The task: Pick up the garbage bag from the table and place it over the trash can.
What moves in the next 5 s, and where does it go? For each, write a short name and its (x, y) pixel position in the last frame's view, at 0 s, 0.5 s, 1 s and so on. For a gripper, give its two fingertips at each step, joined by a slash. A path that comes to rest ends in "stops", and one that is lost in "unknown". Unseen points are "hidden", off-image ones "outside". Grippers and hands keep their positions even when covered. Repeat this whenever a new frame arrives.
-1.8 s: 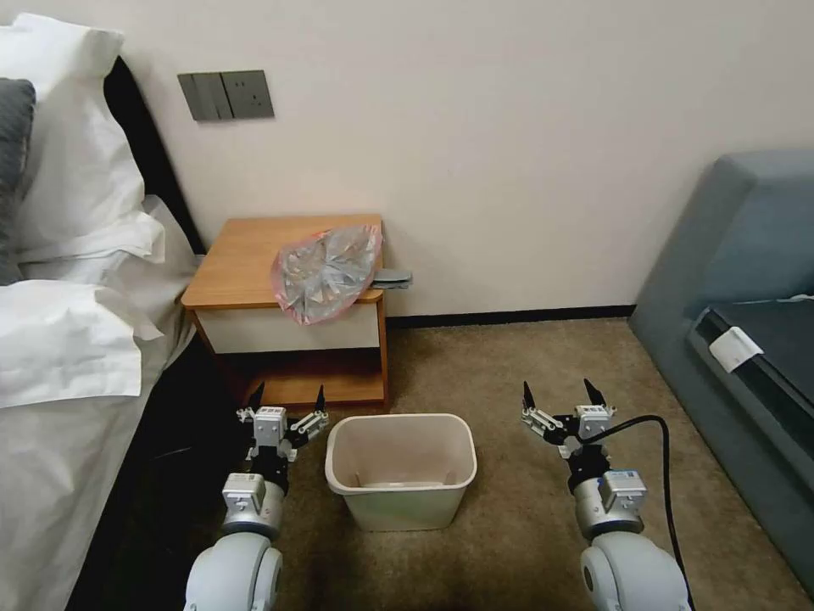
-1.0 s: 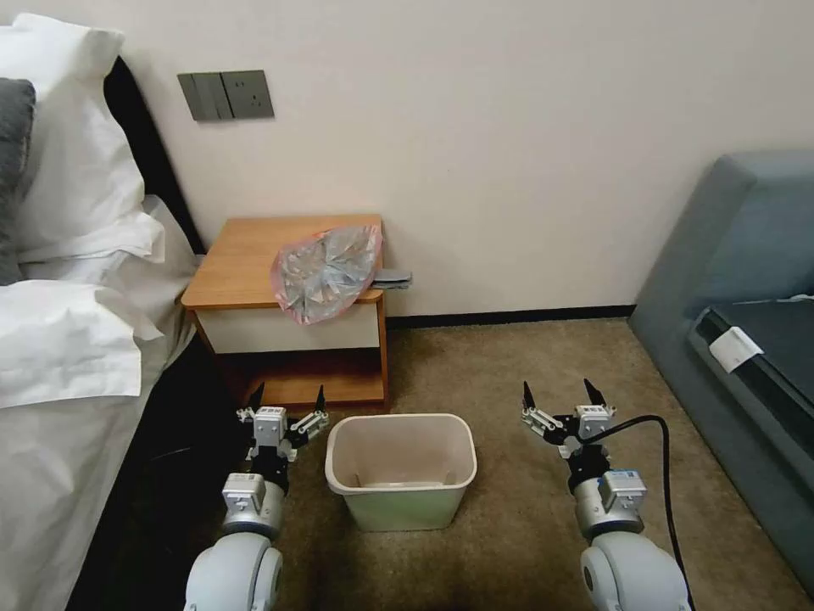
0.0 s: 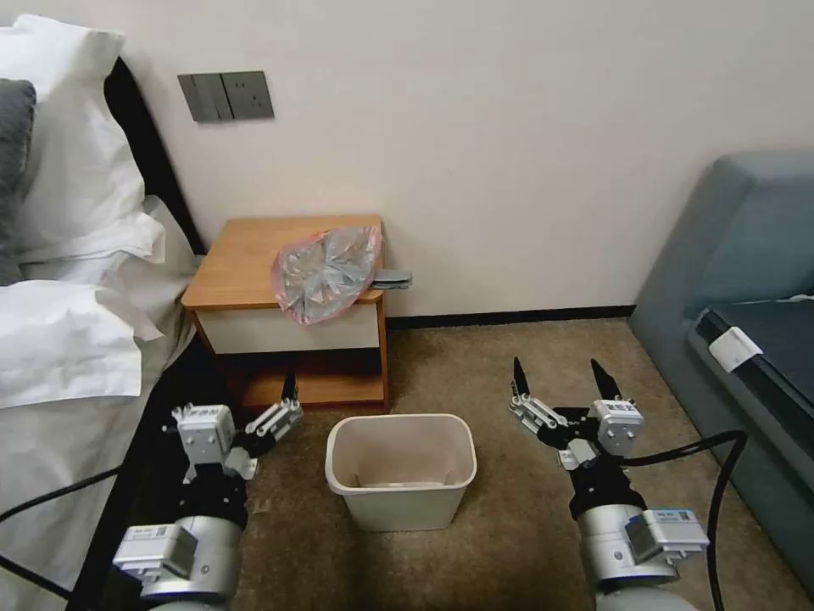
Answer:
gray garbage bag with pink rim: (332, 272) (332, 272) (332, 272) (332, 272) (332, 272) (332, 272) (331, 291) (332, 320) (340, 390) (347, 439) (348, 446)
robot's left gripper: (214, 373)/(292, 367) (199, 383)/(275, 374) (210, 397)/(283, 387) (215, 414)/(286, 404) (214, 408)/(285, 397) (210, 406)/(282, 394) stops
robot's right gripper: (592, 364)/(517, 362) (563, 357)/(508, 344) (491, 317)/(472, 282) (438, 302)/(436, 260) (407, 301)/(400, 263) (393, 289)/(388, 270) (393, 279)/(393, 279) (396, 310)/(396, 310) (398, 372)/(398, 371) (404, 413)/(404, 413) (405, 430)/(403, 429)

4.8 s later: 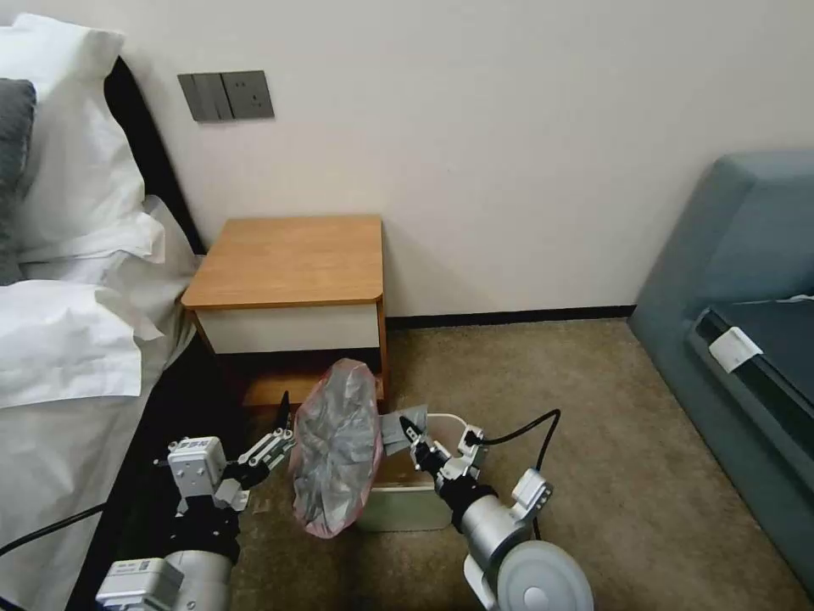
gray garbage bag with pink rim: (346, 446) (351, 447) (355, 448) (357, 448) stops
robot's left gripper: (211, 401)/(287, 393) (211, 398)/(287, 389) (211, 388)/(287, 380) (220, 386)/(295, 381) (266, 385)/(332, 389) (309, 399)/(366, 405) (313, 411)/(356, 412) (307, 426)/(346, 426) (304, 441)/(343, 441) (303, 433)/(342, 433) (309, 431)/(347, 432)
robot's right gripper: (402, 424)/(402, 424) (418, 438)/(403, 430) (449, 444)/(409, 425) (477, 415)/(434, 397) (528, 388)/(479, 375) (542, 384)/(492, 369) (542, 389)/(491, 373) (543, 390)/(492, 373) (544, 395)/(494, 377) stops

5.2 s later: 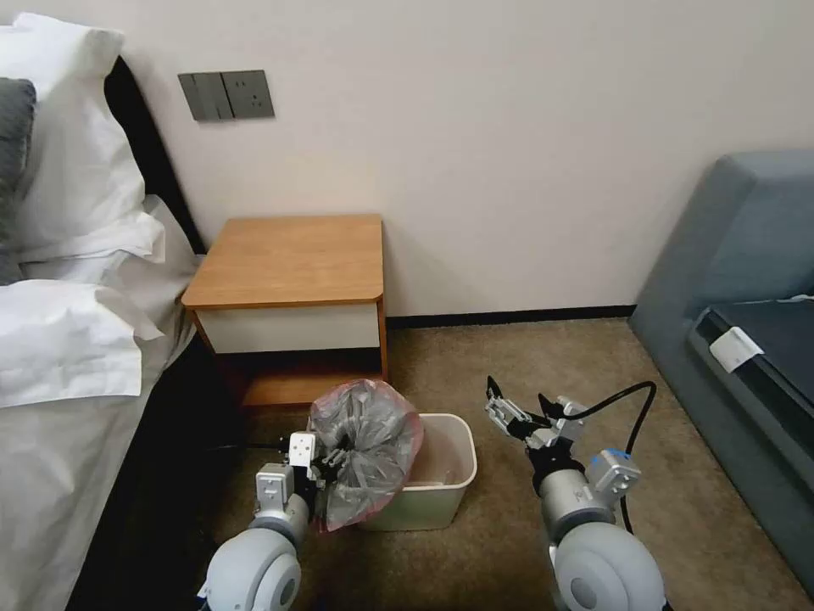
gray garbage bag with pink rim: (364, 452) (370, 453) (371, 454) (369, 449) (366, 435) (364, 421) (361, 407) (362, 407) (362, 406) (371, 406) (382, 405)
cream plastic trash can: (401, 470) (401, 470) (401, 470) (403, 460) (402, 448) (401, 436) (401, 424) (400, 420) stops
robot's left gripper: (312, 435)/(347, 436) (321, 440)/(356, 442) (332, 440)/(354, 441) (338, 434)/(342, 434) (314, 386)/(319, 386) (323, 376)/(328, 377) (325, 374)/(330, 375) (324, 373)/(329, 374) (322, 375)/(326, 376) stops
robot's right gripper: (539, 398)/(490, 380) (537, 400)/(488, 382) (537, 402)/(488, 384) (534, 396)/(485, 379) (472, 355)/(423, 365) (427, 352)/(387, 382) (410, 358)/(380, 376) (394, 365)/(385, 370) (392, 358)/(392, 358) (424, 323)/(424, 323) (449, 320)/(449, 320)

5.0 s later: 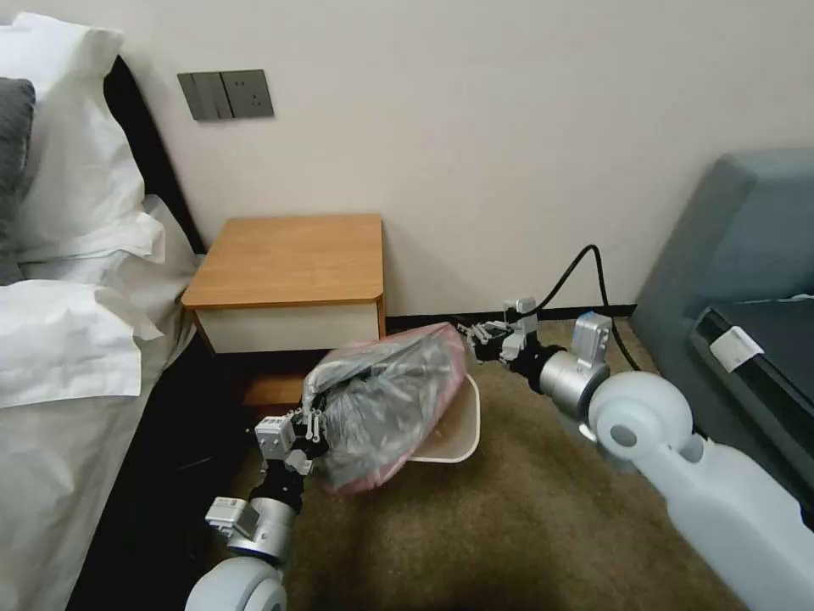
gray garbage bag with pink rim: (382, 405) (369, 397) (362, 391) (364, 387) (365, 385) (363, 384) (360, 387) (364, 390) (365, 379) (378, 374) (381, 381)
cream plastic trash can: (397, 415) (385, 404) (378, 396) (380, 393) (383, 391) (382, 388) (374, 383) (365, 378) stops
robot's left gripper: (318, 379)/(323, 379) (308, 378)/(313, 378) (298, 371)/(303, 371) (301, 367)/(306, 367) (305, 366)/(309, 365) (303, 364)/(307, 364) (295, 363)/(299, 362) stops
robot's right gripper: (449, 320)/(449, 320) (472, 319)/(459, 322) (458, 376)/(420, 361) (447, 386)/(407, 361) (423, 372)/(397, 357) (407, 368)/(402, 366) (398, 371)/(398, 371) (417, 389)/(416, 389) (437, 364)/(437, 364) (465, 350)/(465, 350) (479, 380)/(479, 380)

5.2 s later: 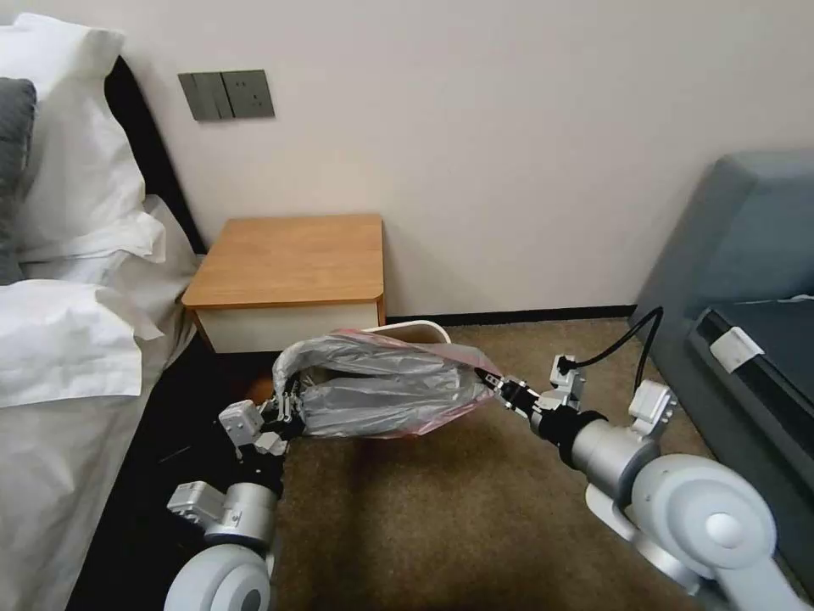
gray garbage bag with pink rim: (383, 383) (377, 384) (379, 382) (384, 383) (390, 384) (393, 386) (394, 393) (397, 393) (403, 396) (409, 399) (410, 400)
cream plastic trash can: (368, 377) (369, 377) (374, 379) (380, 383) (386, 386) (390, 390) (389, 397) (390, 397) (395, 400) (400, 403) (401, 403)
robot's left gripper: (292, 367)/(296, 366) (294, 365)/(298, 364) (301, 368)/(305, 367) (306, 379)/(309, 378) (312, 380)/(316, 380) (317, 376)/(320, 376) (314, 382)/(317, 381) (317, 380)/(321, 379) (319, 382)/(322, 381) (326, 377)/(330, 377) (327, 374)/(330, 373)
robot's right gripper: (478, 372)/(477, 372) (467, 363)/(467, 363) (462, 344)/(462, 344) (472, 335)/(472, 335) (468, 339)/(468, 339) (474, 363)/(474, 363) (487, 357)/(474, 356) (526, 361)/(492, 368) (507, 342)/(476, 356) (486, 329)/(455, 346) (473, 337)/(453, 346)

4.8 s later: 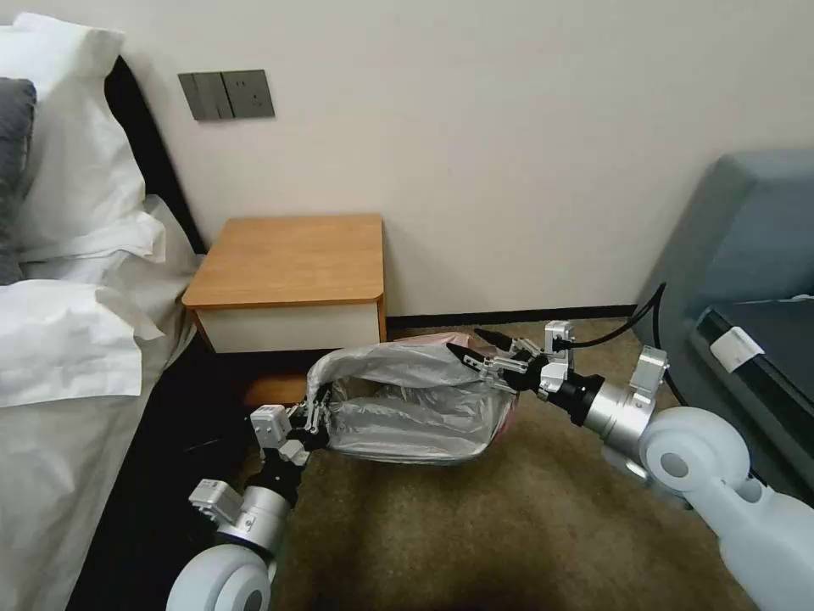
gray garbage bag with pink rim: (411, 400) (410, 400) (407, 397) (401, 396) (389, 396) (378, 396) (380, 397) (384, 399) (387, 399) stops
cream plastic trash can: (402, 404) (401, 402) (401, 401) (398, 400) (388, 399) (377, 397) (380, 399) (384, 400) (387, 400) stops
robot's left gripper: (327, 374)/(331, 374) (326, 374)/(329, 374) (324, 375)/(328, 375) (329, 374)/(332, 374) (330, 377)/(333, 377) (302, 380)/(306, 379) (313, 379)/(317, 379) (315, 369)/(319, 369) (318, 366)/(323, 366) stops
robot's right gripper: (478, 333)/(451, 348) (466, 337)/(456, 341) (462, 332)/(462, 332) (463, 334)/(463, 334) (466, 338)/(465, 339) (501, 319)/(480, 324) (411, 332)/(382, 384) (365, 386)/(360, 408) (344, 390)/(344, 391) (342, 389)/(342, 389) (363, 390)/(363, 390)

